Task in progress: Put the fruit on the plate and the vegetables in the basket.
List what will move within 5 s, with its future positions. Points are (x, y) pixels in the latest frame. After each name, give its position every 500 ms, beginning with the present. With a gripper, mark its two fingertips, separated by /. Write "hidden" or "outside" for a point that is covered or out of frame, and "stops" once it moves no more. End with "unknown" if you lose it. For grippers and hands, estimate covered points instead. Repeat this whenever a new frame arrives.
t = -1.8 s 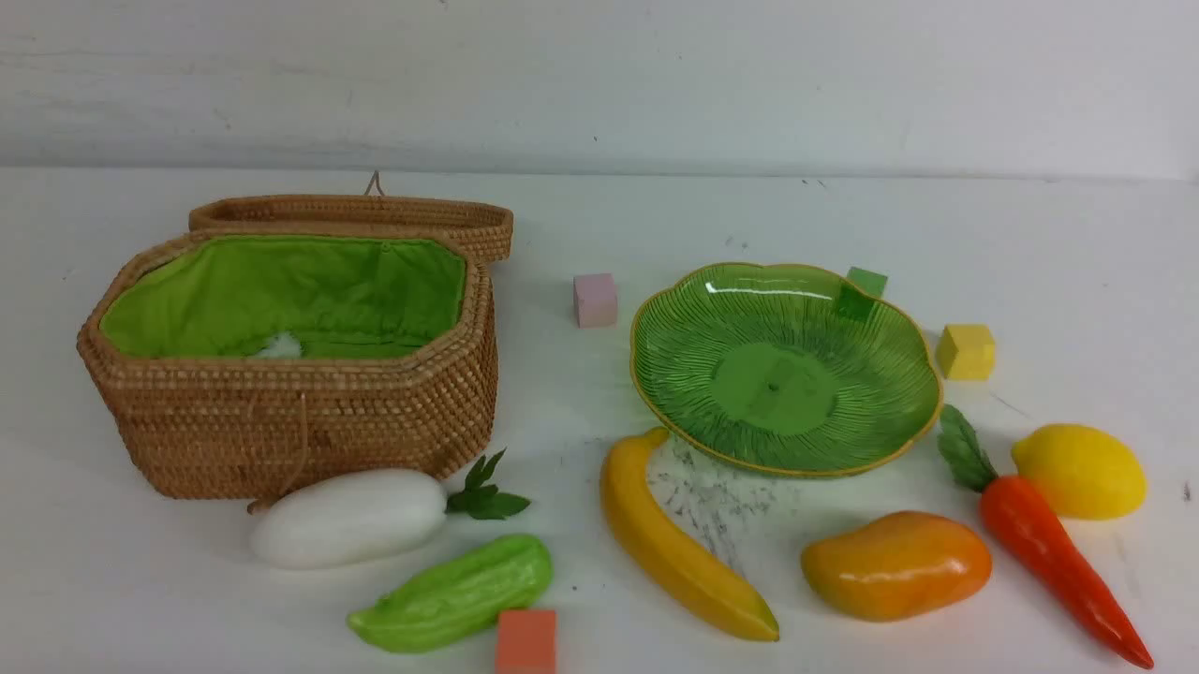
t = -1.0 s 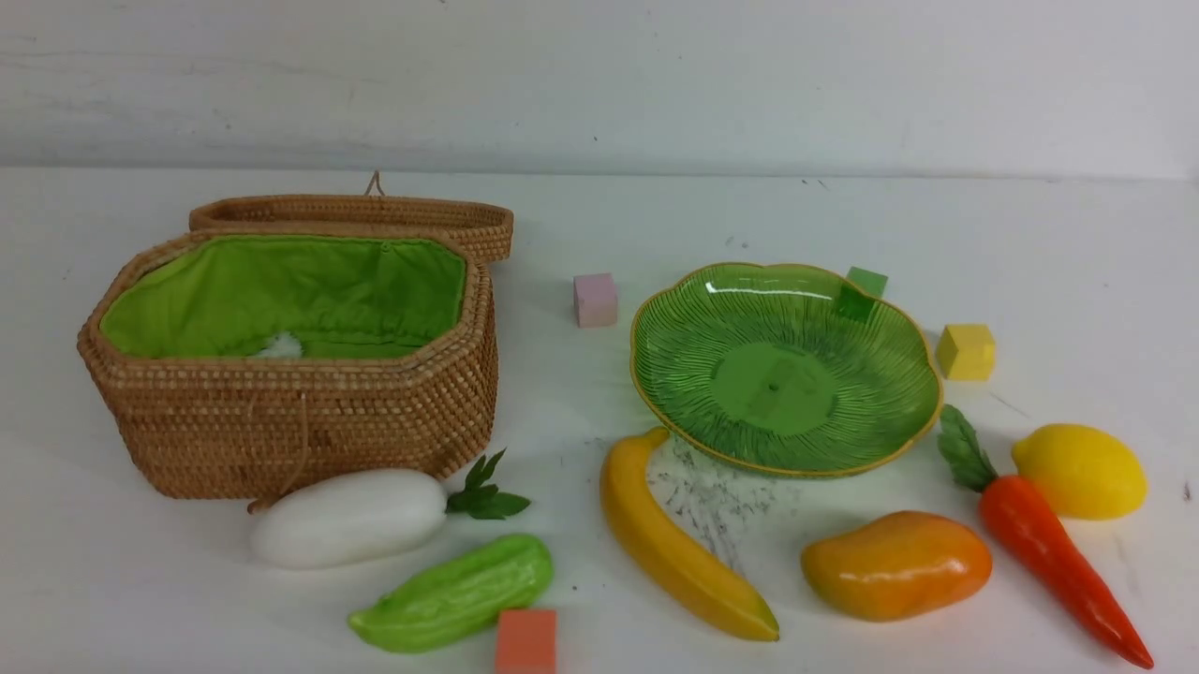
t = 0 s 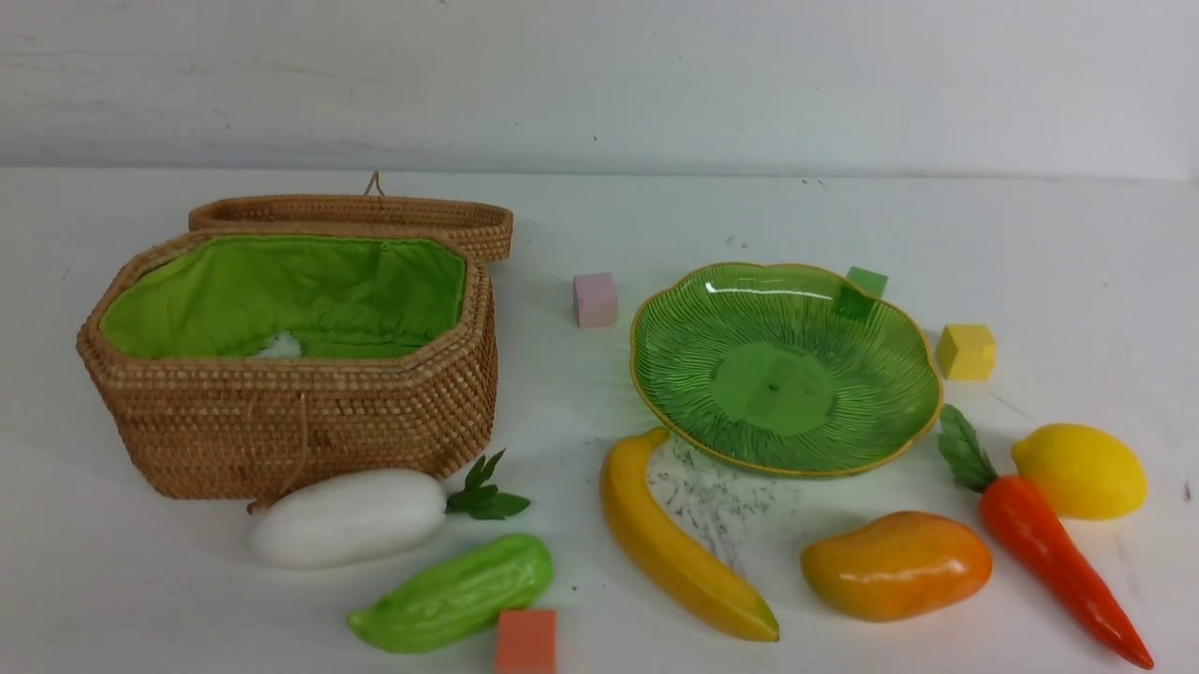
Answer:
robot's left gripper: outside (126, 495)/(126, 495) (222, 525)/(222, 525) (284, 659)/(284, 659) (310, 531)/(338, 602) (282, 526)/(310, 619) (317, 559)/(329, 645) (303, 512)/(323, 586) (338, 521)/(355, 593) (343, 503)/(354, 576) (369, 488)/(377, 560)

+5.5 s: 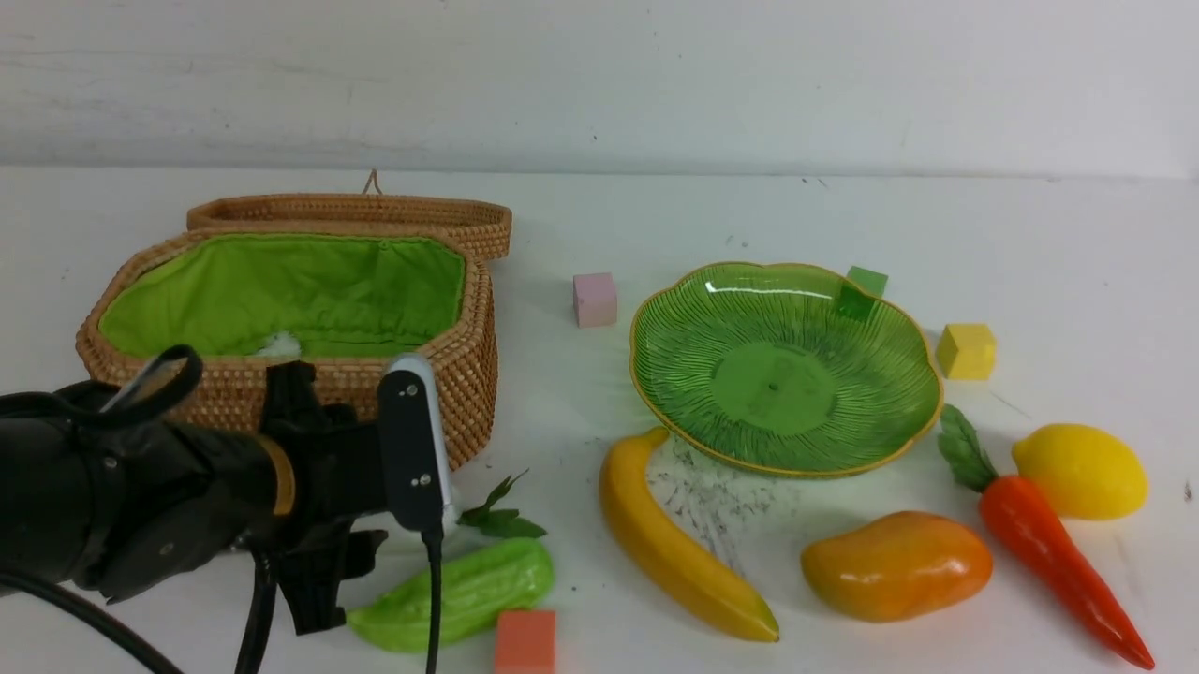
white radish: (378, 513) (382, 511) (382, 515) (382, 524) (384, 522) (398, 455) (356, 352) (300, 245) (308, 305) (315, 352) (315, 352)
robot's left gripper: (366, 462)/(376, 535) (383, 469)/(394, 552) (376, 481)/(388, 570) (368, 511)/(376, 592) (360, 493)/(367, 579) (369, 475)/(382, 573) (227, 187)/(271, 270) (238, 215)/(268, 298) (196, 174)/(263, 264) (403, 589)/(413, 602) (395, 534)/(444, 619)

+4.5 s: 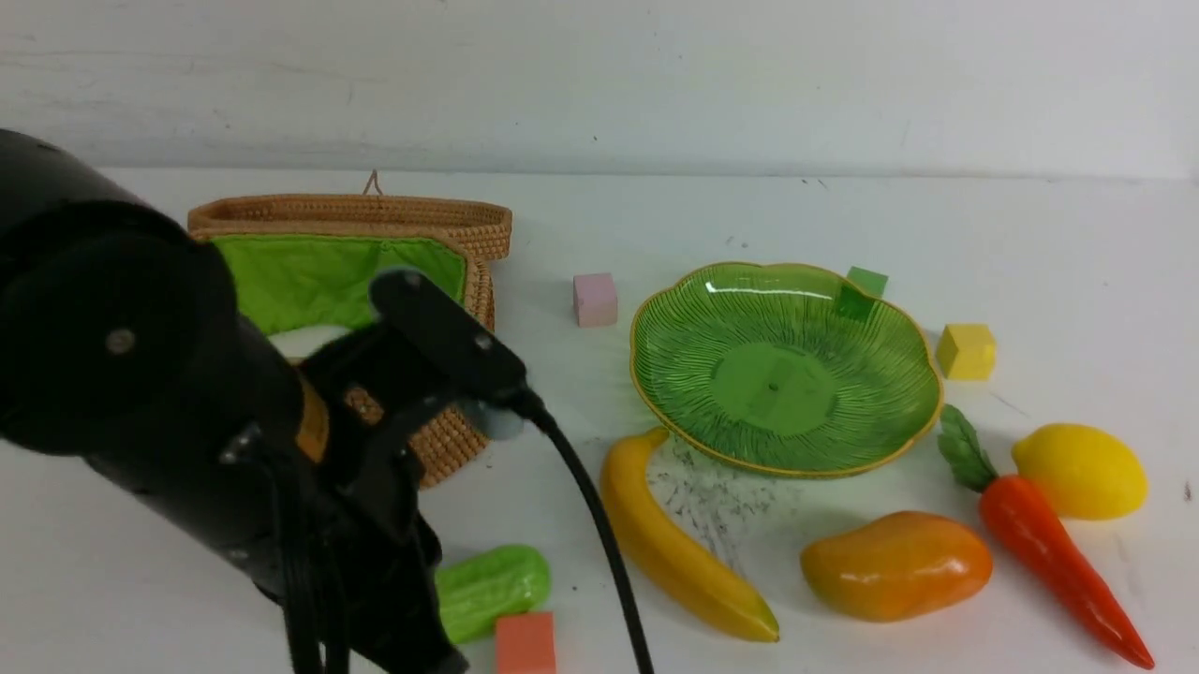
green gourd: (452, 603) (452, 603) (447, 597) (413, 405) (355, 323) (305, 288) hidden hidden hidden hidden hidden
robot's left gripper: (403, 589)/(413, 602) (395, 534)/(444, 619) (418, 584)/(440, 647) (384, 450)/(414, 525) (219, 189)/(256, 262) (223, 202)/(267, 302) (203, 205)/(253, 269) (205, 260)/(205, 260) (207, 545)/(207, 545) (182, 642)/(182, 642) outside
robot's right gripper: outside outside outside outside outside outside outside outside (1149, 451)/(1172, 403) (915, 539)/(946, 499) (722, 561)/(755, 535)

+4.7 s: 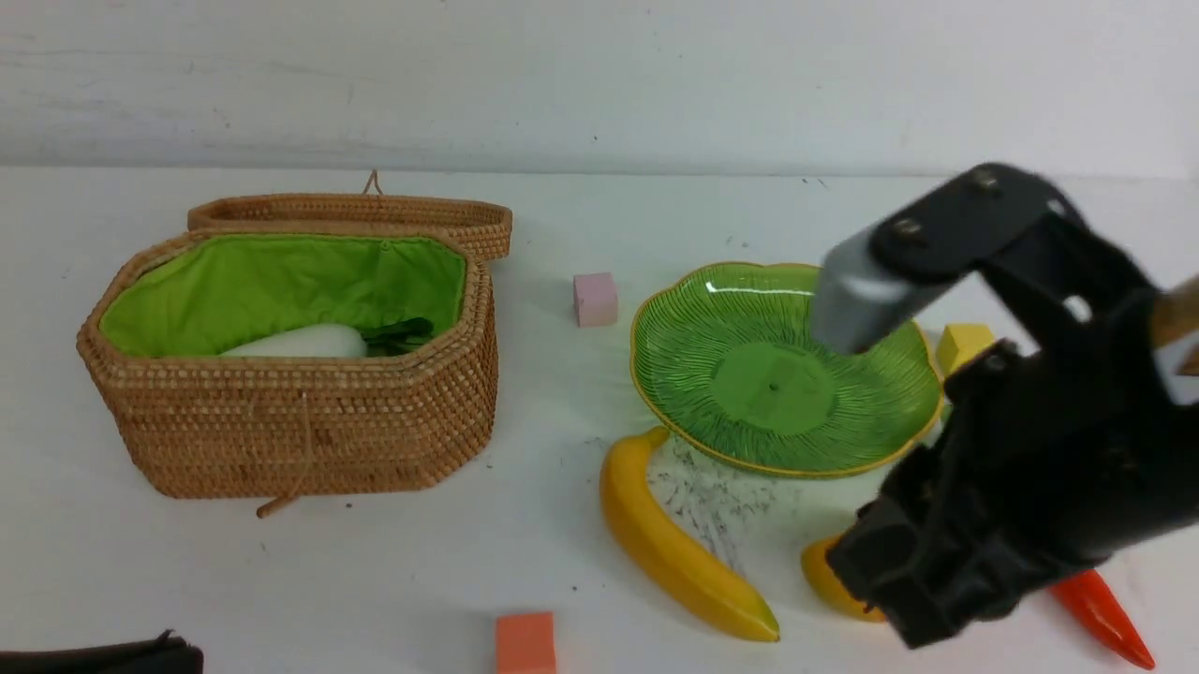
yellow banana: (674, 543) (674, 543) (674, 543) (678, 541) (682, 516) (697, 461) (777, 373) (841, 335) (796, 324) (782, 337) (767, 349)
robot's left gripper: (187, 672)/(187, 672) outside outside (209, 662)/(209, 662) (114, 614)/(114, 614) (91, 635)/(91, 635) (72, 582)/(72, 582) (76, 591)/(76, 592) (92, 635)/(93, 636) (95, 646)/(97, 649) outside
robot's right gripper: (843, 570)/(874, 533) (704, 568)/(736, 547) (632, 572)/(688, 533) (641, 586)/(677, 557) (647, 575)/(682, 549) (652, 488)/(691, 463) (736, 395)/(777, 375) (796, 347)/(835, 341) (751, 325)/(801, 320) (852, 358)/(902, 338) (985, 503)/(1005, 473)

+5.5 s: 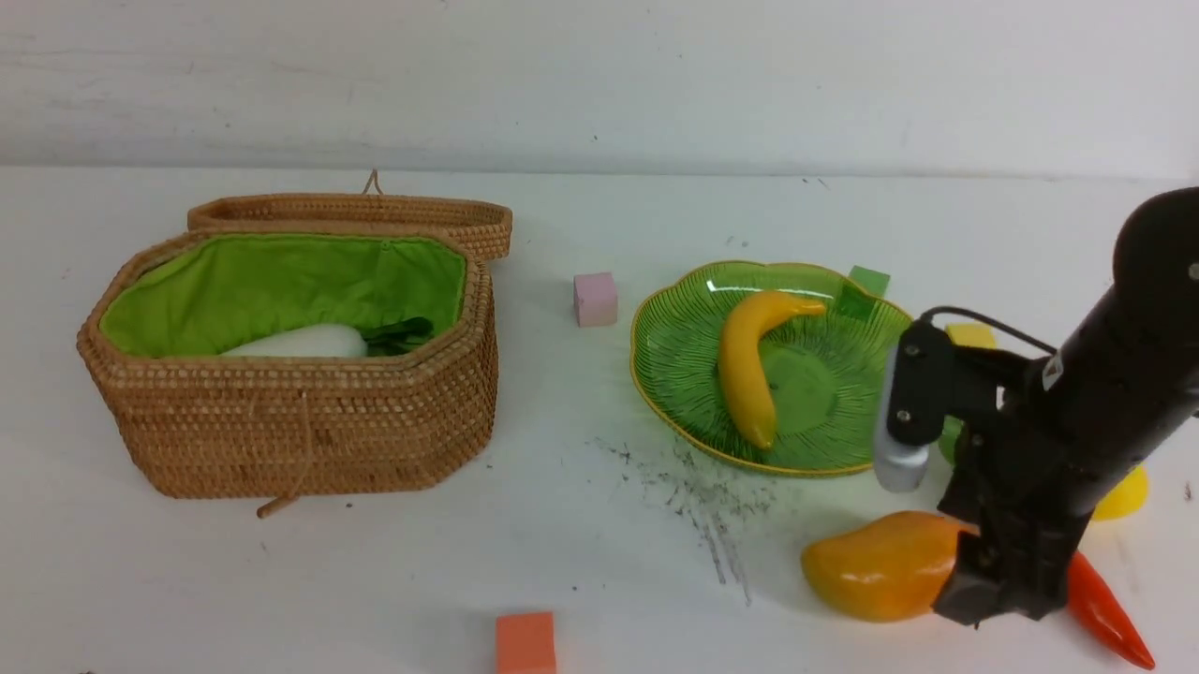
orange mango: (897, 565) (897, 565) (879, 545) (887, 586) (902, 554) (868, 308) (824, 276) (827, 312) (839, 382) (842, 395) (827, 384)
robot's left gripper: outside outside outside outside outside (50, 561)/(59, 572) outside outside (0, 570)/(10, 576) outside outside
robot's right gripper: (948, 611)/(949, 518) (919, 590)/(905, 500) (899, 611)/(877, 523) (900, 646)/(879, 562) (891, 639)/(900, 558) (823, 357)/(891, 319) (746, 295)/(815, 290) (774, 330)/(849, 327) (882, 334)/(929, 325) (1068, 547)/(1141, 534) (1005, 594)/(1071, 582)

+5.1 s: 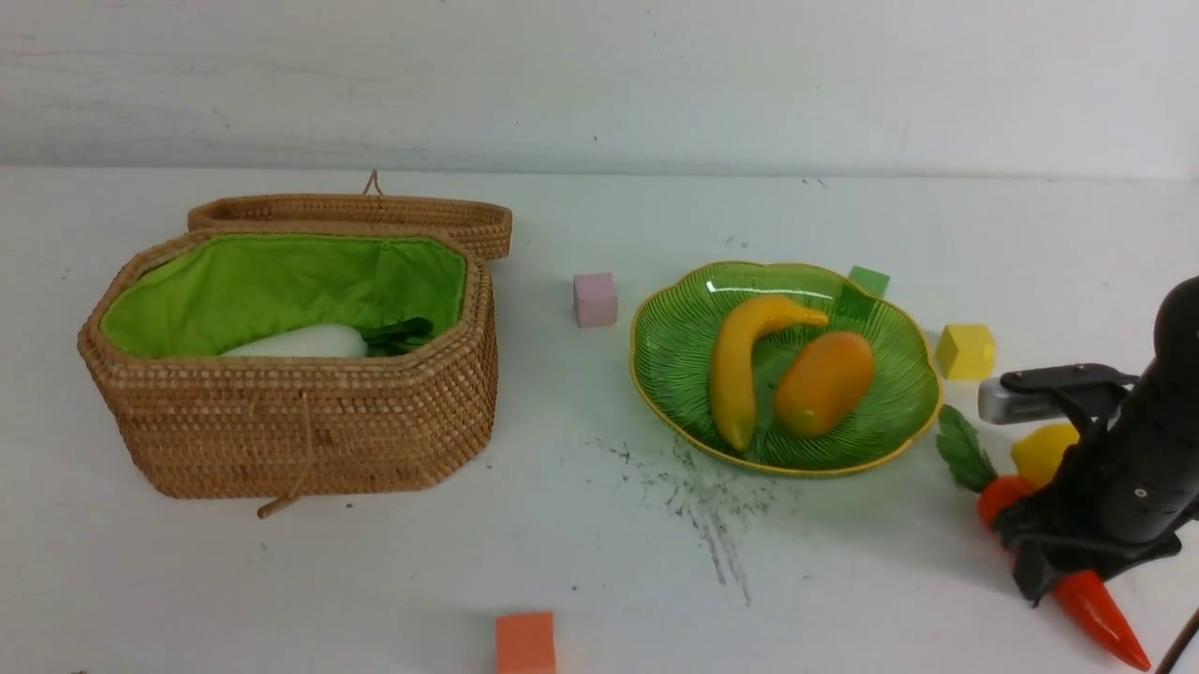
orange carrot: (1042, 541) (1053, 502) (1002, 443) (700, 307) (399, 170) (296, 134) (269, 146) (290, 255) (300, 333) (293, 348) (288, 359)
robot's left gripper: outside outside (89, 664)/outside (52, 636)/(61, 647) outside outside outside outside outside (9, 584)/(19, 591) (38, 593)/(48, 603)
robot's right gripper: (1013, 593)/(1067, 583) (1035, 609)/(1076, 603) (992, 496)/(1035, 489) (715, 332)/(756, 313) (401, 235)/(444, 213) (270, 193)/(314, 175) (258, 188)/(298, 166) (280, 234)/(325, 198) (298, 227)/(353, 181) (621, 106)/(621, 106) (1106, 290)/(1108, 290)

